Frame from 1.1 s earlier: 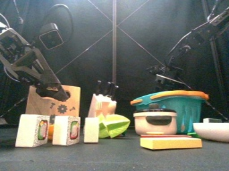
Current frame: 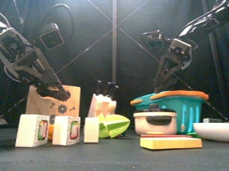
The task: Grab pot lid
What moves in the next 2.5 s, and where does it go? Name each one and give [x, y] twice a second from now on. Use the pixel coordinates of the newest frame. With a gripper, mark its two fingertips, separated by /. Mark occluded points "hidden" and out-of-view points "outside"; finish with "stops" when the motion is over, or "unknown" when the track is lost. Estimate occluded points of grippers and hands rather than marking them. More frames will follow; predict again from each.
right gripper: [158, 93]/[155, 91] [156, 103]/[153, 101] [155, 109]/[152, 107] stops

